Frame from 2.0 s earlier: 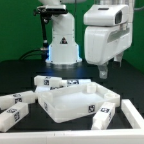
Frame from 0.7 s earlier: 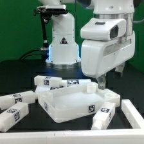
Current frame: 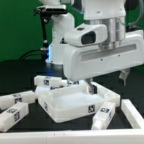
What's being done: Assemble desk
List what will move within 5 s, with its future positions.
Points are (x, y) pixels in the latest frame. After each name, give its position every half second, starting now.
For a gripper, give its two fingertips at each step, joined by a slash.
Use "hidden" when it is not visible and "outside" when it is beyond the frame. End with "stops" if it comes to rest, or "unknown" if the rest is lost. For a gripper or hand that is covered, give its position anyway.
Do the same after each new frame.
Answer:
white desk leg: (104, 115) (104, 115) (105, 116) (104, 116) (104, 116) (104, 116) (104, 116) (106, 114) (99, 88) (106, 81) (113, 76)
gripper: (96, 93)/(119, 86) (93, 100)/(121, 97) (99, 112)/(126, 113) (99, 112)/(126, 113) (99, 112)/(126, 113) (95, 115)/(121, 116) (98, 120)/(123, 121) (102, 115)/(112, 115) (94, 91)/(105, 90) (101, 83)/(111, 82) (106, 79)/(115, 78)

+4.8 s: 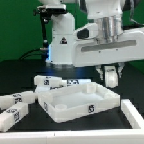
white desk leg: (111, 76) (116, 76) (117, 77) (118, 81) (118, 85) (119, 88) stops
gripper: (106, 78)/(116, 77) (111, 79)/(119, 78) (111, 80)/(120, 78) (115, 88)/(123, 86) (114, 89)/(122, 87) (98, 74)/(117, 70) (90, 78)/(110, 73) (65, 83)/(86, 77) (55, 90)/(76, 83) (44, 107)/(65, 100) (40, 112)/(61, 105)

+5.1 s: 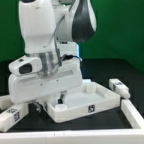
white desk top: (79, 101) (81, 100) (81, 100) (81, 101) (84, 107) (87, 112) (89, 116) (89, 118) stops
gripper: (42, 111)/(59, 106) (47, 109)/(49, 108) (45, 108)/(47, 107) (40, 108)/(41, 108) (43, 110)/(45, 109) (45, 115)/(47, 115) (46, 122)/(48, 122) (45, 123)/(47, 123) (43, 118)/(59, 116) (54, 103)/(80, 99) (80, 94)/(105, 90)

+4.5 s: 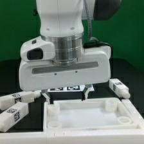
gripper: (54, 103)/(80, 99) (80, 94)/(105, 90) (93, 87)/(116, 85) (115, 77)/(135, 75) (119, 81)/(137, 79) (120, 87)/(138, 84) (120, 87)/(138, 84) (118, 85)/(136, 82) (114, 92)/(132, 90) (119, 91)/(127, 90) (119, 87)/(123, 85)

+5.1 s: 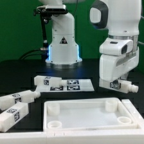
white desk leg: (118, 85) (111, 86) (104, 88) (97, 89) (97, 89) stops
gripper: (119, 88)/(122, 85) (118, 90)/(115, 87) (113, 89)/(107, 86) (104, 89)/(97, 87) (104, 88)/(96, 86) (106, 88)/(89, 82) (105, 86)/(94, 77) (101, 86)/(97, 78) (95, 85)/(106, 79) (93, 83)/(109, 79) (90, 81)/(111, 82)

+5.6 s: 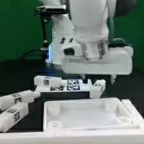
white desk leg: (98, 88) (98, 88) (98, 88) (98, 88) (98, 88) (99, 76) (102, 73) (106, 70) (110, 68) (117, 74) (125, 80)
gripper: (88, 82)/(109, 83) (86, 81)/(106, 82) (85, 83)/(105, 85) (87, 89)/(106, 92) (92, 90)/(101, 91) (92, 76)/(101, 76) (94, 69)/(103, 68) (98, 54)/(109, 52) (104, 54)/(116, 52) (113, 57)/(125, 55) (118, 63)/(131, 62)

